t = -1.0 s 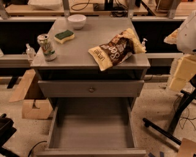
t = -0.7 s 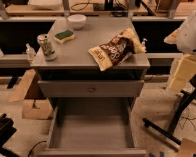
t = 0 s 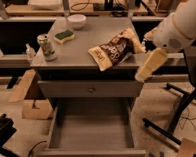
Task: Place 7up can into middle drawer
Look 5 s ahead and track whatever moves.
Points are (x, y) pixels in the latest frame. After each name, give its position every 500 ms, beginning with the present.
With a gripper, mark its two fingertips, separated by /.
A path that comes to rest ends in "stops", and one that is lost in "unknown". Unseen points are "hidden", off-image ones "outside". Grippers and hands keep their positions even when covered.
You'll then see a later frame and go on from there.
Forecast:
robot gripper: (138, 78)/(145, 36) (117, 69)/(130, 29) (97, 60)/(116, 21) (90, 61)/(110, 24) (74, 64)/(94, 33) (58, 63)/(79, 35) (46, 59)/(66, 32) (39, 54)/(59, 32) (30, 48)/(47, 32) (28, 46)/(40, 33) (29, 46)/(39, 34)

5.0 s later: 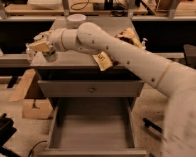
7up can: (46, 48) (56, 64) (68, 78) (76, 84) (73, 90) (66, 105) (66, 114) (72, 121) (75, 127) stops
robot gripper: (29, 46)/(39, 34) (38, 61)/(49, 48) (52, 76)/(62, 62) (60, 83)/(69, 69) (58, 88)/(66, 75) (54, 106)/(60, 92) (56, 117)/(61, 104) (63, 123)/(68, 111) (67, 126)/(71, 116) (66, 126)/(70, 116) (65, 131)/(74, 112)

